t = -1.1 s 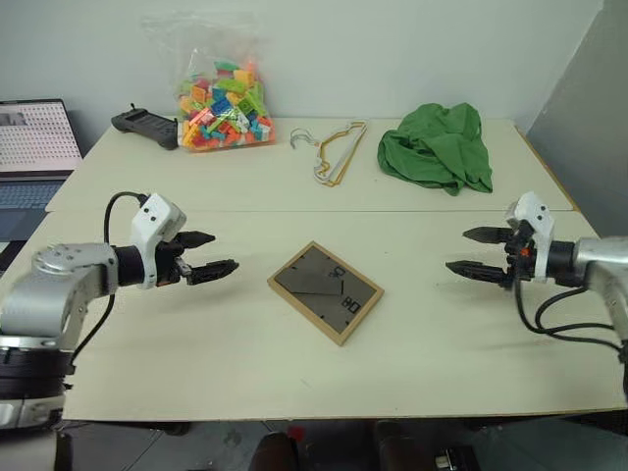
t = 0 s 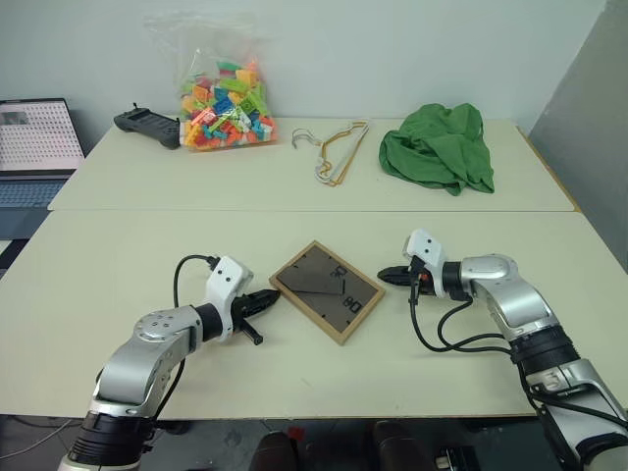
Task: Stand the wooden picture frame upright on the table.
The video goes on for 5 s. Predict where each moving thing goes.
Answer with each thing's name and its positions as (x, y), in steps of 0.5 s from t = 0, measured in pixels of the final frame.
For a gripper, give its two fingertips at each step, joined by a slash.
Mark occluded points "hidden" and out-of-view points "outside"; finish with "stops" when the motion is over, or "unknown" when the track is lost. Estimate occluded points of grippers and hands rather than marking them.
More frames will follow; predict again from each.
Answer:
wooden picture frame: (326, 292) (332, 290) (330, 288) (327, 289) (316, 292) (321, 277) (334, 238) (341, 223) (341, 229) (342, 239) (349, 250)
left gripper: (278, 291)/(281, 293) (283, 280)/(287, 284) (275, 294)/(282, 295) (298, 325)/(305, 313) (317, 319)/(323, 313) (318, 309)/(324, 305) (326, 278)/(332, 274) (331, 266)/(337, 262) (329, 270)/(335, 267) (326, 278)/(332, 275) (333, 289)/(339, 287)
right gripper: (378, 273)/(377, 276) (375, 287)/(374, 289) (378, 274)/(377, 276) (368, 279)/(367, 282) (349, 287)/(348, 289) (375, 260)/(374, 263) (362, 206)/(355, 222) (342, 189)/(332, 218) (350, 198)/(343, 234) (395, 200)/(391, 238) (361, 212)/(368, 242)

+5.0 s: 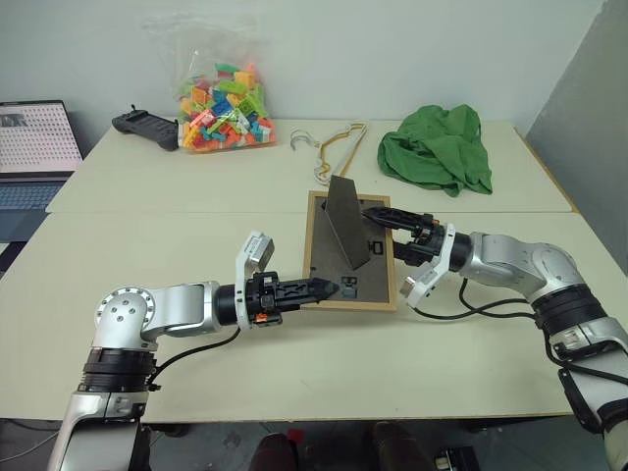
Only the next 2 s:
wooden picture frame: (349, 250) (355, 227) (356, 206) (344, 219) (348, 218)
left gripper: (333, 289)/(339, 287) (296, 268)/(313, 273) (260, 251)/(289, 265) (261, 264)/(293, 286) (248, 243)/(279, 266)
right gripper: (361, 212)/(368, 242) (362, 222)/(363, 237) (359, 231)/(354, 238) (354, 246)/(348, 256) (386, 251)/(372, 277)

